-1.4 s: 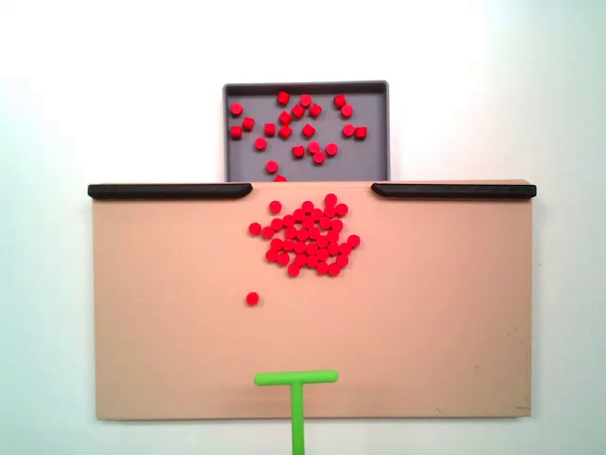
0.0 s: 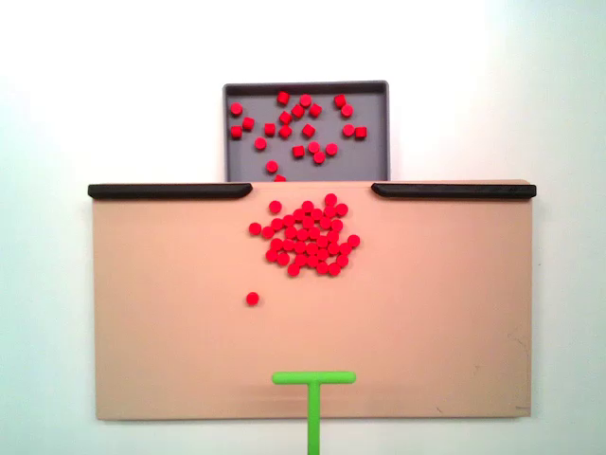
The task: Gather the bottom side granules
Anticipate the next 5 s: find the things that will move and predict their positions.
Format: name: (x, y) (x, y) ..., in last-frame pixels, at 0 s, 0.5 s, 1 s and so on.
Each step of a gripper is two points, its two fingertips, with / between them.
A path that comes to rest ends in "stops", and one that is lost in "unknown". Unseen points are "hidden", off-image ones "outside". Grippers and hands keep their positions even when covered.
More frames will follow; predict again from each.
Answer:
green T-shaped pusher: (313, 406) (313, 406) (306, 404) (300, 402) (283, 392) (266, 382) (252, 372) (253, 367) (255, 361) (254, 346) (253, 317)
red cylindrical granule: (252, 299) (252, 299) (252, 299) (252, 299) (252, 299) (252, 299) (252, 299) (252, 299) (252, 299) (252, 299) (253, 279)
black robot gripper: outside outside outside outside outside outside (231, 424)/(268, 426) (233, 418)/(269, 420) (234, 411)/(270, 414) (233, 396)/(269, 399) (231, 365)/(267, 369)

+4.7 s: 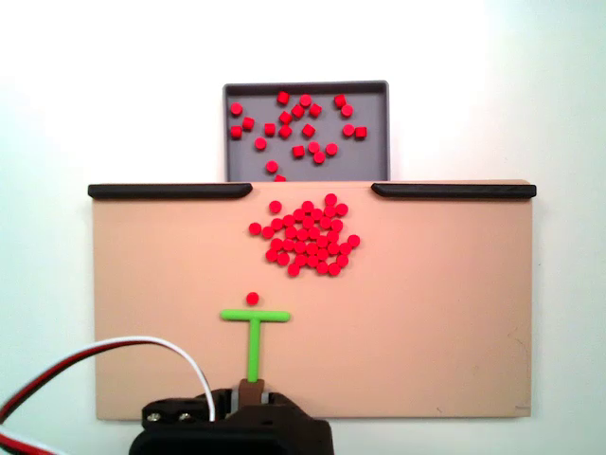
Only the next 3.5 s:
green T-shaped pusher: (254, 339) (252, 303) (252, 280) (252, 289) (241, 333) (264, 363) (288, 392) (289, 392)
red cylindrical granule: (252, 299) (254, 267) (253, 244) stops
red cylindrical granule: (283, 259) (283, 256) (282, 246) stops
black robot gripper: (233, 390)/(269, 392) (231, 351)/(267, 355) (230, 327)/(266, 332) (228, 338)/(266, 344) (214, 390)/(255, 396) outside outside outside

